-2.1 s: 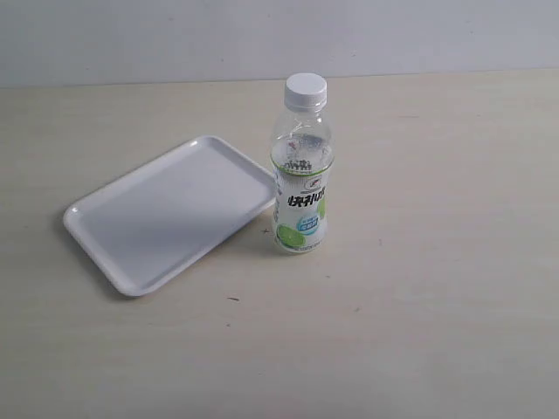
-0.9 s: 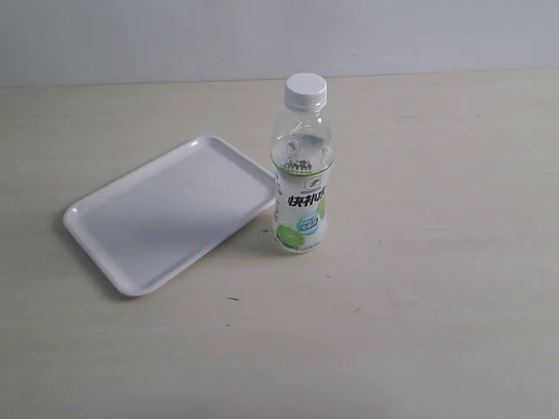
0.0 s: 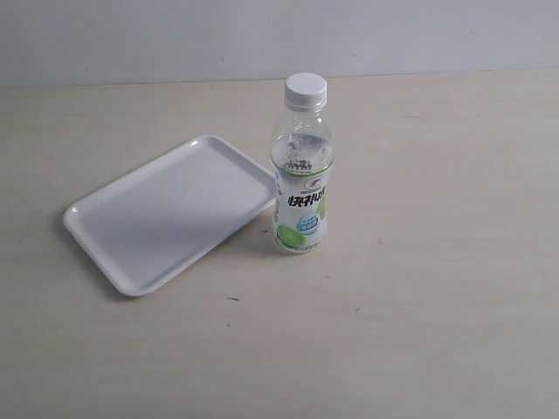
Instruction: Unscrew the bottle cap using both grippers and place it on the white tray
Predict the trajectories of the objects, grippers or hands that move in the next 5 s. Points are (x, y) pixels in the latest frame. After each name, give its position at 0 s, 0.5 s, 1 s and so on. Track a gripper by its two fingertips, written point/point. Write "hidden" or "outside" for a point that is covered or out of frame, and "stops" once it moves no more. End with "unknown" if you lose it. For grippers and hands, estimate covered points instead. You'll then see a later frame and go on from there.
clear plastic bottle with lime label: (302, 175) (302, 175) (302, 175) (303, 175) (306, 175) (312, 179) (315, 181) (317, 183) stops
white bottle cap: (306, 90) (306, 90) (306, 90) (306, 90) (311, 92) (318, 97) (324, 101) (332, 106) (340, 113) stops
robot's left gripper: outside (174, 120)/(207, 178) (232, 134)/(270, 178) (284, 158)/(320, 213) (323, 156)/(362, 215) (329, 159)/(354, 192) (329, 159)/(355, 194) (335, 159)/(358, 199) (336, 164)/(358, 205) stops
robot's right gripper: outside outside outside outside outside outside outside outside outside (348, 92)/(410, 89) (319, 99)/(382, 101)

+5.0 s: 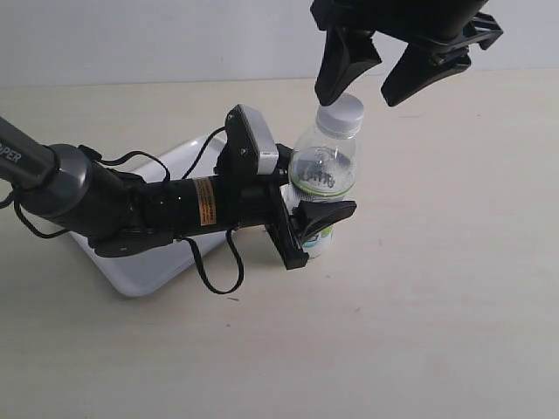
white bottle cap: (340, 113) (340, 113) (341, 114) (345, 115) (329, 117) (343, 115) (340, 108) (341, 114) stops
robot's right gripper: (319, 99)/(382, 101) (302, 117)/(365, 114) (310, 122)/(363, 116) (314, 121)/(357, 117) (314, 142)/(339, 118) (351, 146)/(352, 109) (357, 135)/(341, 95) (344, 92)/(339, 85) (342, 81)/(341, 80) (347, 29)/outside (306, 74)/(369, 52)

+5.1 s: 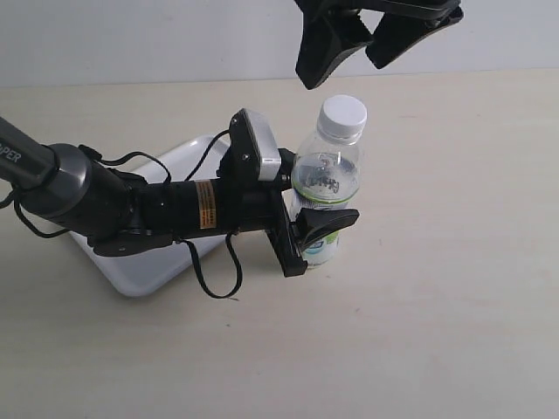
white bottle cap: (342, 116) (342, 116) (342, 116) (343, 117) (342, 117) (341, 114) (346, 84) (357, 28) hidden hidden hidden
robot's right gripper: (303, 78)/(369, 60) (311, 113)/(374, 96) (297, 131)/(357, 111) (304, 136)/(359, 118) (320, 137)/(352, 114) (334, 144)/(338, 106) (348, 141)/(325, 102) (379, 9)/outside outside outside outside

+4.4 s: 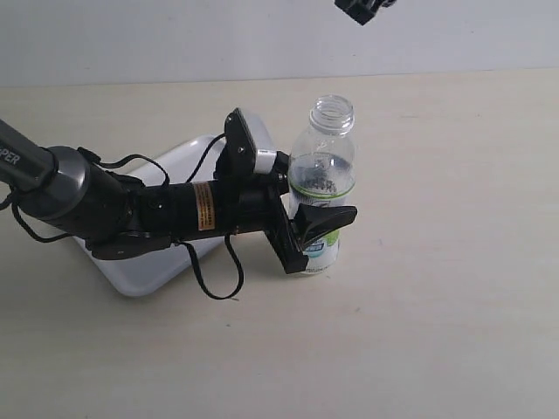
clear plastic bottle with lime label: (321, 189) (322, 192) (318, 191) (305, 184) (302, 187) stops
white bottle cap: hidden hidden hidden hidden hidden hidden (181, 100) (174, 164) (146, 157) (143, 183) (153, 210)
robot's left gripper: (337, 173)/(359, 212) (339, 176)/(360, 215) (338, 177)/(362, 228) (312, 163)/(334, 212) (290, 161)/(306, 212) (217, 142)/(235, 174) (132, 120)/(133, 120) (87, 112)/(88, 112) (60, 105)/(61, 105) (48, 85)/(48, 85) (48, 85)/(48, 85)
robot's right gripper: (342, 8)/outside outside outside outside outside outside (142, 119)/(175, 100) (162, 182)/(191, 164) (105, 152)/(141, 134) (128, 208)/(160, 189) (133, 225)/(164, 207)

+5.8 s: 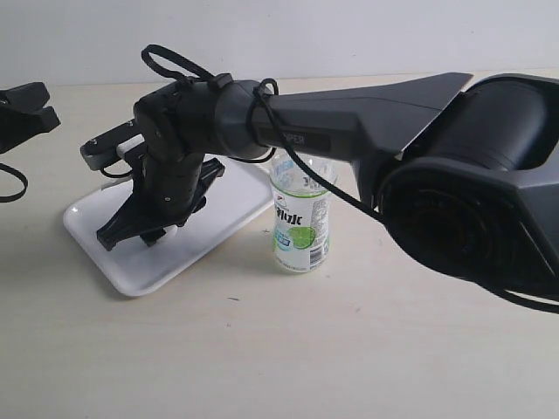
robot's left gripper: (48, 85)/(48, 85) (48, 86)/(48, 86) (48, 87)/(48, 87) (93, 88)/(93, 88) (115, 104)/(115, 104) (176, 108)/(177, 108) (176, 97)/(176, 98) (179, 105)/(180, 106) (140, 94)/(141, 95) outside outside
robot's right gripper: (144, 239)/(173, 220) (137, 244)/(179, 217) (120, 190)/(172, 158) (160, 42)/(177, 31) outside outside (546, 90)/(546, 90) (545, 89)/(546, 89) stops

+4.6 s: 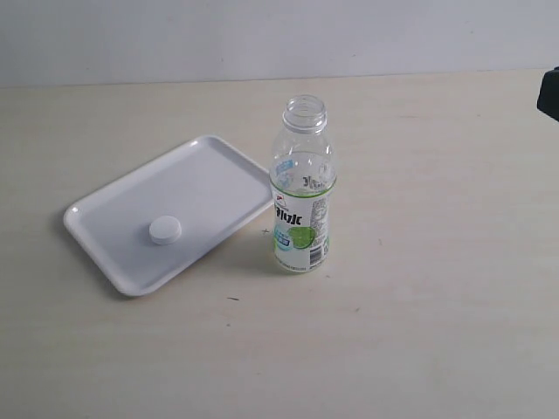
robot's right gripper: (544, 85)/(544, 85) (544, 85)/(544, 85) (544, 85)/(544, 85) (542, 81)/(542, 81) (542, 80)/(542, 80) (542, 80)/(542, 80) (542, 80)/(542, 79) outside outside outside outside

